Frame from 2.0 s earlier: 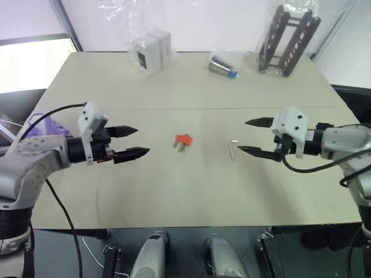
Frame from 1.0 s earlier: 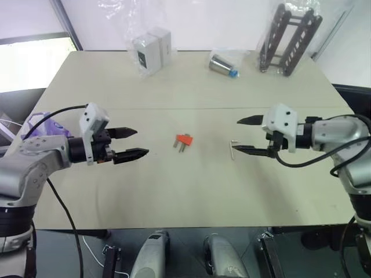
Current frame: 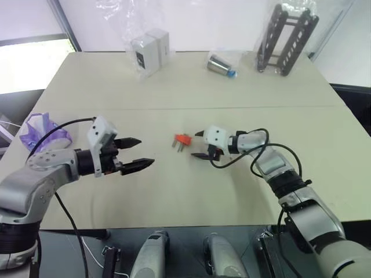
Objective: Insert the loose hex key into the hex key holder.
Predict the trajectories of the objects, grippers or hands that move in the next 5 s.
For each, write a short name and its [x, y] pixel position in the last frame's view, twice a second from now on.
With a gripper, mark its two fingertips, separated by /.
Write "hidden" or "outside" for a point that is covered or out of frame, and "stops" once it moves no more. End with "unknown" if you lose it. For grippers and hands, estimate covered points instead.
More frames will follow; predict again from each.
orange hex key holder: [183, 141] [183, 141] [180, 141] [177, 141] [190, 112] [188, 106] [183, 107] [180, 110] [179, 108] [179, 108] [176, 110]
left gripper: [142, 141]/[155, 160] [141, 145]/[154, 163] [141, 146]/[155, 164] [138, 145]/[152, 163] [145, 115]/[159, 132] [163, 103]/[174, 117] [173, 103]/[186, 119] [177, 100]/[189, 115] [179, 101]/[190, 115] [183, 106]/[189, 109] [181, 109]/[187, 112]
right gripper: [194, 135]/[191, 154] [191, 129]/[185, 148] [188, 130]/[182, 147] [183, 136]/[180, 145] [196, 105]/[197, 117] [193, 98]/[196, 111] [187, 99]/[190, 112] [186, 103]/[189, 115] [185, 101]/[188, 115] [185, 98]/[187, 114] [195, 93]/[192, 120]

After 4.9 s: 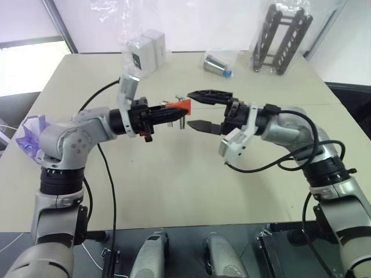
orange hex key holder: [178, 109] [169, 114] [169, 115] [169, 116] [171, 116] [173, 115] [176, 108] [177, 105] stops
silver hex key: hidden [231, 149] [231, 149] [231, 149] [228, 147] [216, 113] [199, 72] [189, 63] [186, 68] [185, 70] [183, 72]
left gripper: [183, 108]/[188, 111] [174, 113]/[179, 116] [174, 114]/[179, 117] [174, 116]/[180, 118] [176, 116]/[181, 119] [178, 115]/[183, 118] [181, 109]/[186, 111] [182, 105]/[187, 107] stops
right gripper: [187, 95]/[187, 122] [230, 86]/[213, 113] [227, 109]/[214, 132] [224, 131]/[216, 152] [223, 131]/[220, 151] [213, 104]/[212, 110] [198, 65]/[195, 69] [188, 57]/[184, 60] [185, 61]/[181, 65] [183, 63]/[180, 66] [181, 64]/[178, 68]

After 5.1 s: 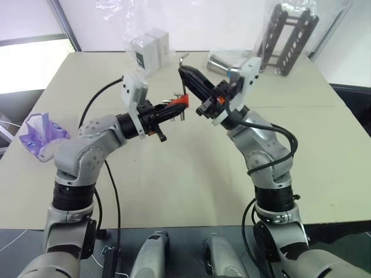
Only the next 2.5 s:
orange hex key holder: [178, 104] [179, 102] [180, 101] [186, 117] [196, 139] [202, 157]
silver hex key: [183, 74] [186, 85] [189, 97] [196, 116] [203, 139] [209, 158]
left gripper: [183, 104]/[187, 106] [183, 103]/[187, 104] [183, 101]/[187, 103] [191, 116]/[195, 118] [201, 137]/[205, 139] [210, 153]/[213, 155]
right gripper: [182, 65]/[179, 69] [192, 74]/[182, 84] [202, 83]/[185, 98] [229, 98]/[210, 114] [246, 102]/[225, 117] [256, 105]/[234, 120]

